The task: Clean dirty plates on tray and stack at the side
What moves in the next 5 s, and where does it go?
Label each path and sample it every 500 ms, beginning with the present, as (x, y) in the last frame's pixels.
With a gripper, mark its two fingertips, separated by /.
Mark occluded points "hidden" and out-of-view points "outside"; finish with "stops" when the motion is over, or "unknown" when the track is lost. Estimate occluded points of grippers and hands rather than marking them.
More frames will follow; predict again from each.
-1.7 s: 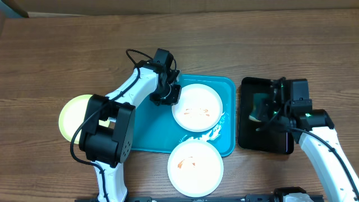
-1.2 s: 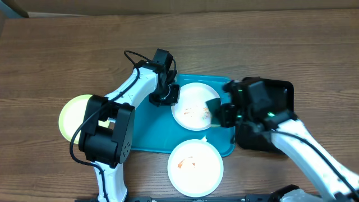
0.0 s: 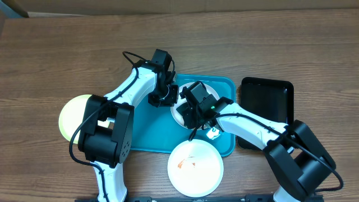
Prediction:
pinkish white plate: (195, 106) (195, 105) (195, 107) (195, 109) (195, 111) (195, 111) (195, 109) (188, 100) (173, 89) (164, 85) (161, 81)
green and yellow sponge: (186, 114) (198, 105) (198, 106) (193, 107) (205, 105) (191, 114) (197, 104) (231, 91) (260, 99) (264, 109) (264, 109)
robot's left gripper: (172, 105)/(172, 105) (172, 106)/(172, 106) (171, 107)/(171, 107) (171, 107)/(171, 107) (172, 107)/(172, 107) (172, 107)/(172, 107) (172, 107)/(172, 107) (165, 102)/(165, 102) (144, 82)/(144, 82) (144, 74)/(144, 74) (141, 71)/(141, 71)
robot's right gripper: (190, 117)/(190, 117) (200, 109)/(200, 109) (209, 113)/(209, 113) (193, 108)/(193, 107) (214, 107)/(214, 107) (187, 119)/(187, 119) (200, 107)/(200, 107) (228, 87)/(228, 87) (267, 103)/(267, 103) (265, 112)/(265, 112) (264, 112)/(264, 112)

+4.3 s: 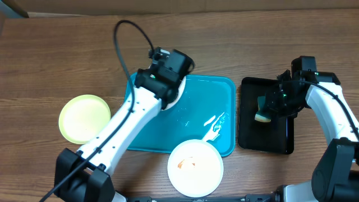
pinkish white plate: (165, 88) (162, 83) (159, 78) (126, 90) (87, 105) (81, 110) (83, 113) stops
white plate: (195, 168) (195, 168) (195, 168) (195, 168) (195, 168) (195, 168) (195, 168) (195, 168) (195, 168) (196, 163) (199, 156)
robot's left gripper: (143, 79)/(143, 79) (142, 72)/(142, 72) (141, 75)/(141, 75) (83, 99)/(83, 99) (55, 125)/(55, 125) (59, 131)/(71, 119) (134, 101)/(149, 101) (177, 115)/(189, 126) (176, 130)/(186, 142) (177, 141)/(185, 151) (181, 140)/(184, 143)

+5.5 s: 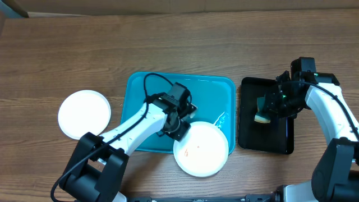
white plate: (201, 149) (189, 120) (192, 120) (193, 119) (193, 120) (192, 121) (192, 120) (192, 118) (195, 113) (197, 109) (198, 109)
green and yellow sponge: (264, 109) (245, 110) (199, 112) (183, 120) (185, 120) (186, 126) (181, 127) (184, 122) (193, 114) (203, 105) (215, 97)
robot's left gripper: (179, 134)/(179, 134) (164, 117)/(164, 117) (167, 119)/(167, 119) (168, 118)/(168, 118) (167, 120)/(167, 120) (167, 120)/(167, 120) (167, 120)/(167, 120) (166, 120)/(166, 120) (166, 120)/(166, 120) (166, 121)/(166, 121) (165, 113)/(174, 112)
robot's right gripper: (264, 112)/(264, 112) (246, 110)/(246, 110) (198, 114)/(198, 114) (183, 126)/(183, 126) (195, 113)/(195, 113) (189, 132)/(189, 132) (181, 128)/(181, 128) (183, 129)/(183, 129) (199, 122)/(199, 122) (204, 107)/(204, 107) (220, 95)/(220, 95)

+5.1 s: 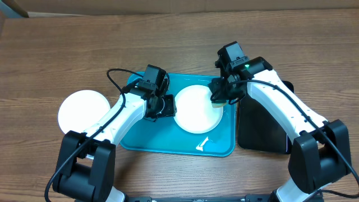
white plate: (198, 109) (198, 109) (199, 111) (191, 109) (171, 92) (153, 88) (150, 73) (154, 72) (178, 91) (192, 106) (197, 112)
green and yellow sponge: (218, 95) (224, 100) (250, 101) (261, 103) (256, 107) (253, 107) (253, 108) (252, 109) (251, 110) (232, 99) (198, 109)
robot's left gripper: (165, 111)/(175, 110) (167, 108)/(178, 108) (172, 113)/(177, 112) (166, 107)/(166, 107) (142, 92)/(142, 92) (124, 90)/(125, 90) (131, 72)/(131, 72) (133, 71)/(133, 71) (153, 86)/(153, 86) (170, 101)/(170, 101) (173, 106)/(173, 106)
robot's right gripper: (219, 96)/(219, 96) (221, 102)/(221, 102) (256, 102)/(256, 102) (267, 101)/(267, 101) (255, 110)/(256, 111) (254, 111)/(255, 111) (253, 112)/(256, 112) (253, 112)/(256, 113) (252, 114)/(252, 114) (229, 103)/(229, 103) (197, 112)/(197, 112)

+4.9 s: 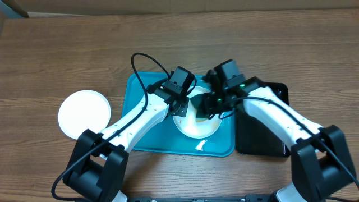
white plate: (197, 112) (197, 113) (196, 114) (197, 114) (197, 113) (199, 113) (200, 114) (196, 115) (171, 98) (149, 74) (143, 72)
green and yellow sponge: (200, 107) (190, 117) (191, 120) (196, 120) (192, 126) (194, 124) (202, 118) (217, 110) (246, 94) (259, 102) (259, 102)
robot's left gripper: (173, 106)/(173, 106) (173, 106)/(173, 106) (172, 107)/(173, 107) (173, 108)/(173, 108) (173, 107)/(174, 107) (175, 108)/(176, 108) (176, 111)/(176, 111) (172, 111)/(172, 111) (142, 98)/(142, 98) (129, 76)/(129, 76) (126, 74)/(126, 74)
robot's right gripper: (201, 110)/(201, 110) (189, 121)/(189, 121) (189, 124)/(189, 124) (192, 125)/(192, 125) (194, 128)/(194, 128) (194, 129)/(194, 129) (205, 122)/(205, 122) (217, 114)/(217, 114) (255, 97)/(256, 98) (260, 104)/(261, 104) (260, 103)/(261, 104)

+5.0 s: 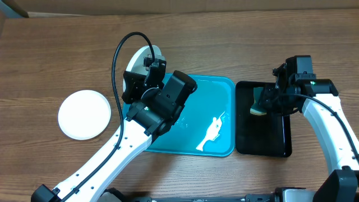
white plate: (143, 72) (125, 93) (91, 99) (91, 104) (88, 106) (84, 114) stops
green and yellow sponge: (259, 102) (259, 102) (259, 103) (259, 103) (259, 103) (259, 103) (261, 94) (255, 106) (257, 109) (259, 110) (255, 111)
black tray: (263, 119) (263, 119) (263, 119) (263, 119) (263, 119) (263, 119) (263, 119) (263, 119) (263, 120) (263, 119) (260, 111)
robot's left gripper: (126, 74)/(126, 74) (98, 94)/(98, 94) (66, 113)/(66, 113) (66, 117)/(67, 117) (62, 119)/(63, 119) (53, 126)/(68, 115) (87, 117)/(102, 107) (103, 113)/(119, 105) stops
robot's right gripper: (260, 103)/(261, 104) (260, 104)/(261, 105) (260, 105)/(261, 105) (260, 105)/(261, 105) (260, 105)/(261, 105) (260, 105)/(261, 106) (262, 96)/(263, 96) (256, 108)/(257, 108) (254, 115)/(254, 115) (261, 117)/(261, 117) (254, 119)/(256, 120)

